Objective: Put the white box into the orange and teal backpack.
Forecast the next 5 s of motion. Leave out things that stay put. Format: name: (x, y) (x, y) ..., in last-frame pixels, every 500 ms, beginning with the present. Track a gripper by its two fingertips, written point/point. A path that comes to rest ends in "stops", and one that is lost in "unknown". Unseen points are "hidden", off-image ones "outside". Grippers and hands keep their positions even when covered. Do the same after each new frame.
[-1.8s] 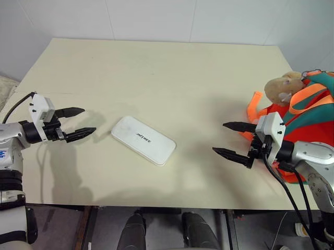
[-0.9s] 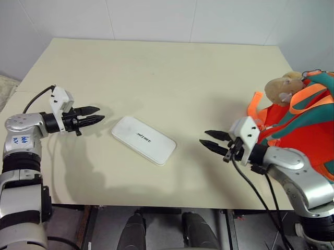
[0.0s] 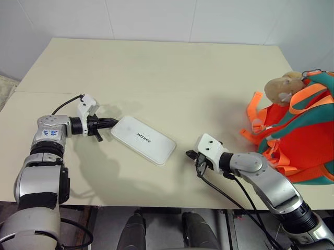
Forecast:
white box: (144, 141) (144, 142) (142, 144) (143, 147) (146, 151) (148, 152) (147, 154) (149, 155) stops
left gripper: (118, 120)/(119, 122) (120, 123)/(120, 126) (119, 131)/(119, 133) (120, 138)/(120, 140) (112, 145)/(112, 147) (115, 149)/(115, 151) (119, 156)/(119, 157) (117, 156)/(117, 158) (109, 148)/(110, 151) (102, 136)/(105, 141) (103, 137)/(102, 140)
right gripper: (186, 152)/(185, 154) (176, 154)/(176, 156) (175, 151)/(175, 152) (180, 148)/(180, 150) (184, 151)/(183, 152) (183, 152)/(182, 154) (182, 153)/(182, 154) (184, 152)/(183, 153) (192, 143)/(190, 149) (199, 133)/(195, 150) (198, 133)/(192, 154)

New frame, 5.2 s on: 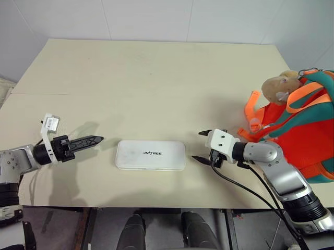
left gripper: (104, 138)/(101, 140) (109, 145)/(106, 150) (121, 143)/(118, 148) (125, 143)/(122, 149) (127, 145)/(124, 150) (131, 146)/(128, 150) (129, 150)/(125, 152) (121, 154)/(118, 156) (120, 155)/(117, 157) (127, 153)/(124, 157) (131, 144)/(128, 150)
right gripper: (198, 133)/(191, 156) (194, 135)/(188, 159) (187, 134)/(183, 158) (188, 132)/(184, 156) (190, 131)/(185, 155) (193, 130)/(189, 153) (191, 131)/(187, 154) (187, 133)/(183, 156) (190, 130)/(185, 153) (187, 130)/(183, 154) (190, 127)/(184, 151)

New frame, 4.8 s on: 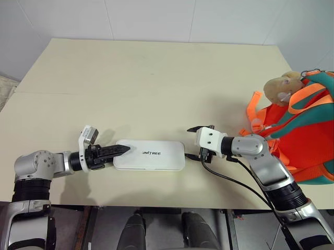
white box: (149, 155) (150, 143) (158, 129) (168, 117) (170, 115) (169, 113) (156, 106) (137, 98) (124, 97) (111, 92) (97, 87)
orange and teal backpack: (309, 130) (309, 130) (309, 130) (309, 130) (311, 131) (310, 129) (290, 119) (249, 111) (228, 126) (223, 127) (219, 118)
plush hamster zipper charm: (283, 90) (285, 91) (286, 91) (284, 90) (287, 91) (286, 89) (259, 85) (199, 90) (170, 123) (166, 136) (165, 127)
left gripper: (130, 148)/(127, 154) (131, 138)/(129, 143) (139, 126)/(137, 131) (148, 116)/(146, 121) (151, 114)/(149, 119) (150, 112)/(148, 116) (138, 106)/(136, 111) (119, 99)/(118, 104) (107, 97)/(105, 102) (90, 94)/(88, 100) (71, 92)/(70, 98)
right gripper: (187, 130)/(183, 154) (195, 122)/(187, 145) (221, 115)/(203, 135) (287, 135)/(255, 143) (293, 124)/(267, 126) (289, 112)/(270, 111) (245, 101)/(236, 103) (193, 111)/(188, 115) (193, 156)/(191, 162) (200, 166)/(199, 173) (193, 149)/(193, 156)

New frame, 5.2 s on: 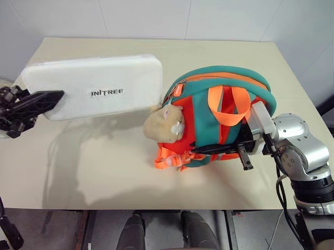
white box: (92, 87) (124, 98) (129, 85) (140, 92) (151, 98) (173, 103) hidden hidden hidden hidden hidden
orange and teal backpack: (217, 116) (222, 115) (224, 121) (225, 121) (226, 122) (225, 119) (222, 119) (216, 117) (214, 116) stops
plush hamster zipper charm: (164, 123) (179, 119) (182, 124) (178, 126) (175, 128) (165, 122) (164, 124) (160, 124) (160, 123) (161, 122) (164, 123)
left gripper: (64, 92)/(63, 98) (98, 101)/(95, 93) (102, 86)/(99, 77) (115, 93)/(113, 80) (128, 99)/(126, 84) (154, 105)/(154, 90) (191, 117)/(190, 105) (176, 113)/(177, 96) (148, 110)/(146, 85) (161, 131)/(156, 102) (167, 130)/(163, 115)
right gripper: (190, 145)/(190, 151) (187, 141)/(188, 147) (192, 155)/(193, 160) (191, 153)/(192, 159) (191, 151)/(192, 157) (188, 149)/(189, 155) (186, 148)/(186, 154) (185, 147)/(185, 153) (184, 146)/(184, 151) stops

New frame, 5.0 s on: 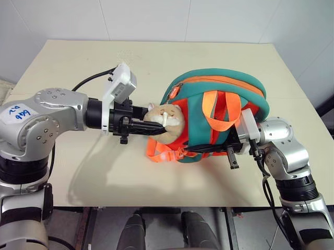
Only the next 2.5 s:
orange and teal backpack: (212, 116) (204, 111) (198, 111) (199, 112) stops
plush hamster zipper charm: (164, 123) (128, 98) (122, 114) (132, 130) (136, 132) (138, 127)
left gripper: (167, 130)/(163, 115) (131, 107)/(127, 91) (123, 120)/(122, 108) (131, 134)/(131, 122) (133, 136)/(132, 119) (131, 133)/(129, 114)
right gripper: (183, 143)/(184, 149) (185, 136)/(186, 143) (185, 137)/(185, 143) (184, 139)/(184, 146) (186, 136)/(186, 149) (195, 128)/(192, 148)

